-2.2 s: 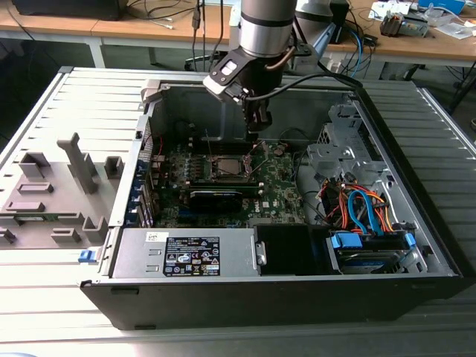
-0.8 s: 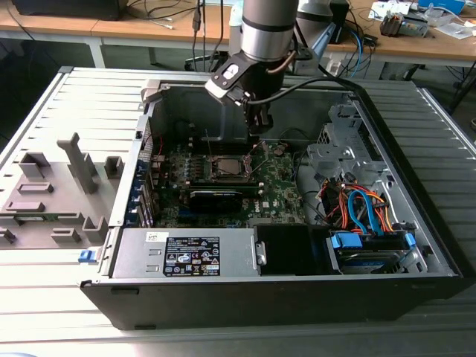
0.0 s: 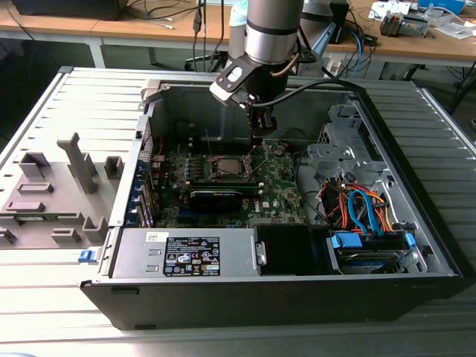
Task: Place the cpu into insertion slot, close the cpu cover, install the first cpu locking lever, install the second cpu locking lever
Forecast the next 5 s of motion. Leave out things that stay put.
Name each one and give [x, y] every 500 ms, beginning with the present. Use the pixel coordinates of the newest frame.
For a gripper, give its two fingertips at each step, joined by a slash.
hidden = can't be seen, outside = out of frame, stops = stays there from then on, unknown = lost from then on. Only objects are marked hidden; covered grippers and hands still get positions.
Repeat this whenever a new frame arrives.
gripper: [255, 144]/[255, 144] [258, 145]/[258, 144] [259, 145]/[259, 144] [260, 145]/[260, 144] [261, 145]/[261, 144] [262, 145]/[262, 144] [266, 145]/[266, 144] [271, 145]/[271, 145] [274, 145]/[274, 145] [276, 145]/[276, 145] [278, 145]/[278, 145]

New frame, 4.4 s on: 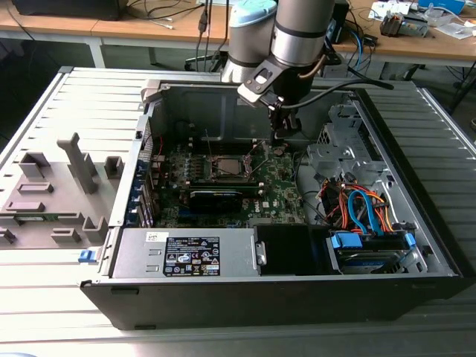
gripper: [276, 145]/[276, 145] [278, 145]/[278, 145] [280, 146]/[280, 146] [280, 148]/[280, 147] [280, 150]/[280, 150] [279, 153]/[279, 153] [274, 154]/[274, 154] [268, 154]/[268, 154] [264, 154]/[264, 154] [261, 154]/[261, 154] [259, 154]/[259, 154]

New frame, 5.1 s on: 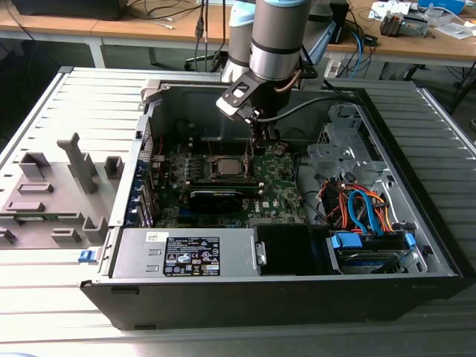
metal CPU socket cover: [248, 155] [248, 155] [247, 155] [247, 155] [244, 157] [239, 160] [234, 163] stops
gripper: [259, 154]/[259, 154] [258, 154]/[258, 154] [258, 154]/[258, 154] [257, 154]/[257, 154] [256, 154]/[256, 154] [254, 154]/[254, 154] [250, 154]/[250, 154] [247, 154]/[247, 154] [245, 154]/[245, 154] [242, 155]/[242, 154] [241, 155]/[241, 154]

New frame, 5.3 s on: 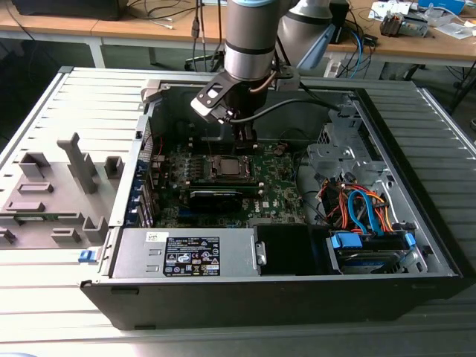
gripper: [240, 155]/[240, 154] [238, 155]/[238, 155] [236, 155]/[236, 155] [234, 155]/[234, 155] [233, 156]/[233, 156] [233, 157]/[233, 157] stops

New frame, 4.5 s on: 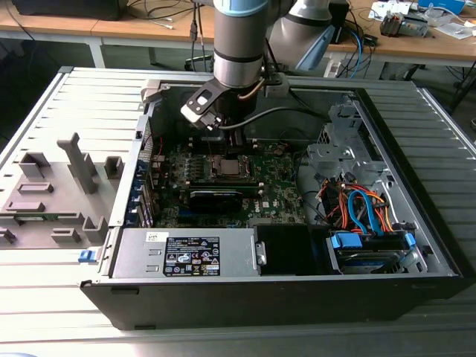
gripper: [231, 159]/[231, 159] [231, 159]/[231, 159] [230, 162]/[230, 162] [230, 162]/[230, 162] [230, 162]/[230, 162] [230, 163]/[230, 163] [230, 163]/[230, 163] [229, 164]/[229, 164] [227, 166]/[227, 166] stops

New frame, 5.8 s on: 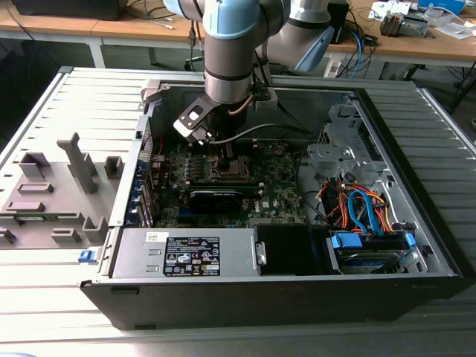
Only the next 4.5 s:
gripper: [224, 169]/[224, 169] [225, 168]/[225, 168] [231, 166]/[231, 166] [232, 161]/[232, 161] [232, 156]/[232, 156] [232, 153]/[232, 153] [233, 149]/[233, 148] stops

